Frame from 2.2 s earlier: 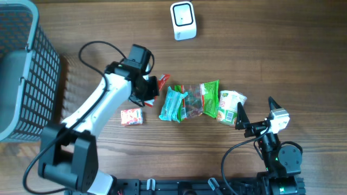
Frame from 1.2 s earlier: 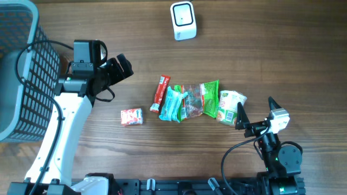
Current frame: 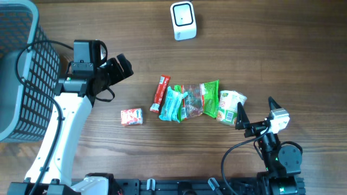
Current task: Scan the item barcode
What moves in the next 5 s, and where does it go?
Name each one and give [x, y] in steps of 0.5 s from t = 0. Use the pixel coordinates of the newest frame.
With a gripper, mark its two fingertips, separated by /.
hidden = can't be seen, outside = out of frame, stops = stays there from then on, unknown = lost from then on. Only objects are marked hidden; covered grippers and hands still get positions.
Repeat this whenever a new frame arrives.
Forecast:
cup noodles: [230, 108] [230, 108] [230, 108] [230, 108] [230, 108] [228, 107] [225, 107] [221, 107] [220, 107] stops
robot's right gripper: [239, 103]/[267, 98] [239, 103]/[267, 98] [247, 82]/[279, 78] [232, 91]/[259, 93] [229, 103]/[248, 109] [223, 100]/[239, 103] [222, 103]/[233, 106] [219, 103]/[231, 105] [219, 104]/[230, 107] [218, 104]/[232, 106] [215, 104]/[227, 107]

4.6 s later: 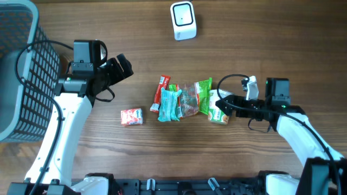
cup noodles: [220, 107] [217, 106] [215, 106] [205, 107] [196, 105] [201, 88] hidden [197, 15] [219, 38] [247, 67] [269, 90]
robot's right gripper: [217, 104]/[232, 105] [215, 105]/[226, 107] [214, 103]/[221, 106] [214, 104]/[222, 108] [190, 106]/[199, 109] [201, 84]/[215, 87] [186, 21]/[206, 16] [184, 15]/[196, 9] [256, 47]/[274, 48] [255, 82]/[282, 88] [197, 89]/[220, 90]

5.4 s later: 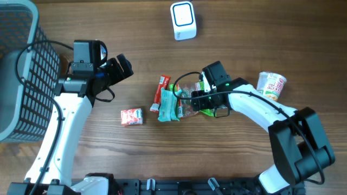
green and clear snack bag: [193, 99] [196, 101] [197, 99] [202, 104] [206, 107] [205, 102] hidden [196, 11] [215, 49] [231, 94] [239, 99]
robot's right gripper: [192, 104]/[211, 102] [197, 98]/[221, 95] [203, 99]/[204, 98] [218, 97]/[219, 97] [211, 105]/[212, 105] [210, 97]/[211, 97] outside [193, 3]/[193, 2] [235, 46]/[236, 45] [234, 94]/[235, 94] [231, 81]/[246, 82]

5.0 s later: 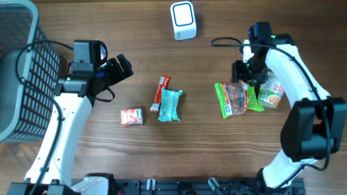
cup noodles: [272, 90] [284, 86] [288, 85] [288, 85] [288, 85] [288, 85] [288, 85] [288, 85] [288, 85] [288, 85] hidden
green and clear snack bag: [239, 99] [251, 100] [254, 97] [254, 97] [254, 97] [255, 97] [255, 97] hidden hidden [254, 97] [254, 97]
teal packet: [170, 105] [170, 105] [170, 105] [169, 105] [174, 104] [195, 99] [200, 101] [203, 104] [207, 108] [213, 107] [216, 13]
robot's right gripper: [231, 81]/[246, 82] [222, 104]/[236, 104] [184, 89]/[198, 89] [168, 97]/[184, 98] [177, 101]/[178, 101] [193, 94]/[205, 95] [197, 95]/[204, 96] [205, 108]/[206, 108] [208, 108]/[209, 108] [214, 100]/[215, 101] outside

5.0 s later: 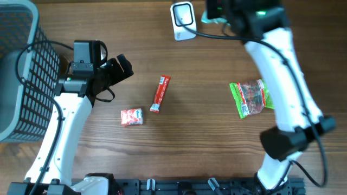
teal packet: [216, 13] [192, 9] [215, 37] [238, 65] [261, 94] stops
red stick sachet: [160, 94] [160, 94] [160, 94] [160, 94] [160, 94] [160, 94] [165, 92] [183, 88] [187, 87] [187, 88] [187, 92]
robot's right gripper: outside [187, 0]/outside [235, 4]/[238, 3] [258, 85]/[259, 85] [215, 69]/[230, 70] [155, 94]/[163, 96] [166, 103]/[172, 104] [187, 90]/[199, 90] [183, 96]/[192, 96] [186, 93]/[191, 93] [191, 90]/[192, 90]

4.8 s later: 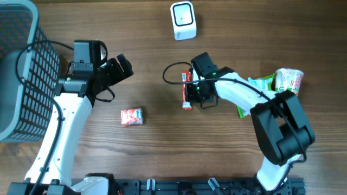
red stick sachet: [187, 90] [187, 94] [188, 99] [188, 90] [189, 30] hidden hidden hidden [225, 86] [229, 98] [229, 97]
robot's right gripper: [188, 98]/[188, 98] [196, 110]/[196, 110] [195, 114]/[195, 114] [200, 105]/[201, 104] [209, 37]/[209, 37] [196, 21]/[196, 21] [197, 16]/[197, 15] [220, 54]/[220, 54] [225, 102]/[234, 99] [167, 89]/[186, 84] [122, 116]/[143, 108]

